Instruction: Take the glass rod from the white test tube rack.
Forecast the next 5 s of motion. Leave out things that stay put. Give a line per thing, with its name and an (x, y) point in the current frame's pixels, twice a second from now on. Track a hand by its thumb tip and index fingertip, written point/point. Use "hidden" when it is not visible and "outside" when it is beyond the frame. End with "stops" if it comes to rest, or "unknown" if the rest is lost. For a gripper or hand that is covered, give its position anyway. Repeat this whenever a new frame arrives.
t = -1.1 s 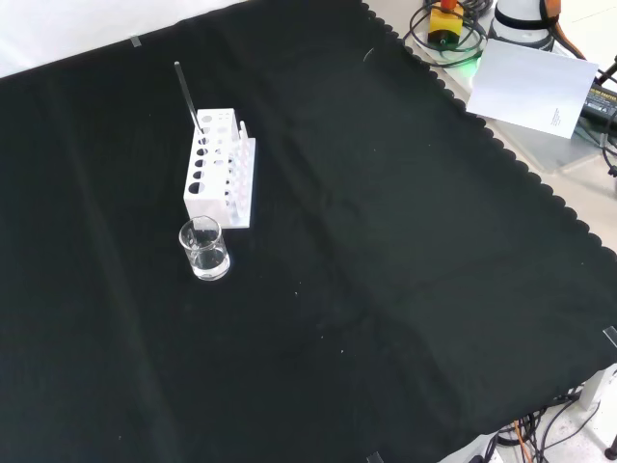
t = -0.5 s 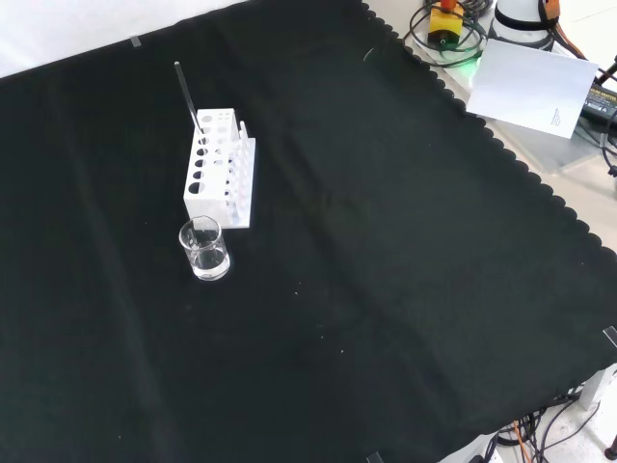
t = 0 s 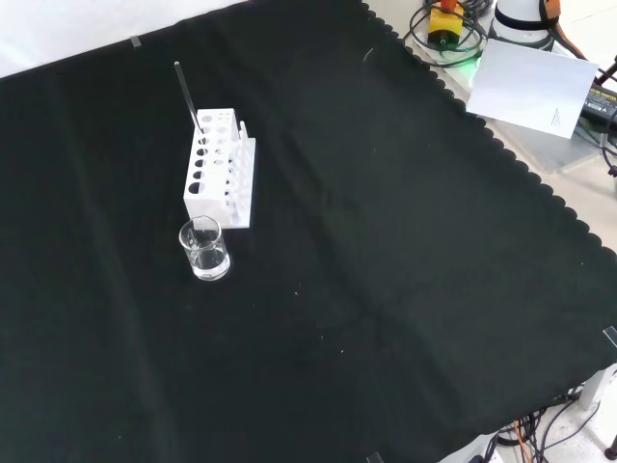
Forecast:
white and black robot hand: outside outside outside outside outside (149, 0)/(205, 5) (145, 11)/(196, 23) (150, 29)/(195, 40) (154, 45)/(197, 54) (156, 58)/(195, 65) (157, 70)/(193, 77)

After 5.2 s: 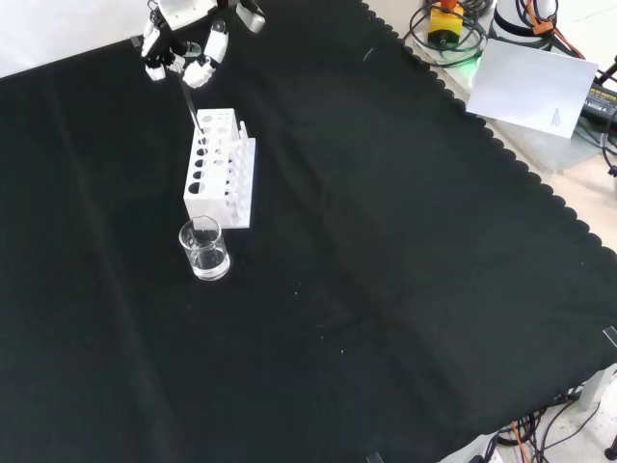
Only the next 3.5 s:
glass rod: (196, 114) (196, 114) (196, 114) (195, 113) (194, 105) (197, 84) (210, 57) (229, 52)
white and black robot hand: (158, 75)/(192, 81) (161, 80)/(194, 84) (166, 82)/(193, 84) (175, 84)/(195, 85) (178, 72)/(195, 73) (183, 44)/(200, 45) (200, 5)/(219, 9) (221, 0)/(240, 3)

